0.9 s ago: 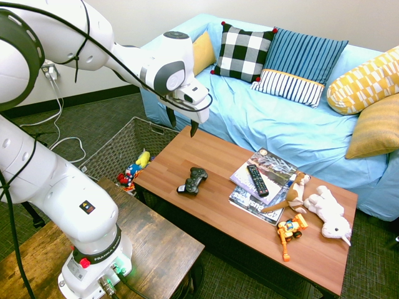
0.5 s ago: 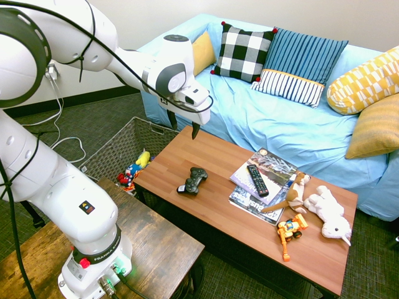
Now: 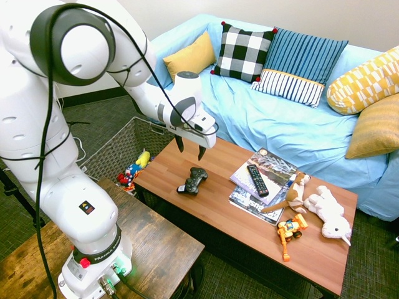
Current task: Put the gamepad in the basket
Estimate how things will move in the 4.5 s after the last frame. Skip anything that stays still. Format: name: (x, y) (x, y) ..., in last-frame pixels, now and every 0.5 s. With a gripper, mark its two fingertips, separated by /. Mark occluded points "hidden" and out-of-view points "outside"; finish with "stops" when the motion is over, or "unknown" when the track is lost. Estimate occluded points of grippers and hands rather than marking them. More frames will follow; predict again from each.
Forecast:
black gamepad: (193, 181) (193, 181) (193, 181) (193, 181) (192, 179) (189, 164) (158, 133) (140, 134) (127, 142) (123, 154)
gripper: (200, 157)/(183, 150) (199, 174)/(183, 166) (199, 183)/(185, 175) (200, 185)/(186, 177) (198, 185)/(189, 180) (196, 167)/(187, 162) (166, 135)/(156, 132) (149, 137)/(141, 134) (132, 144)/(124, 142) (129, 157)/(121, 154)

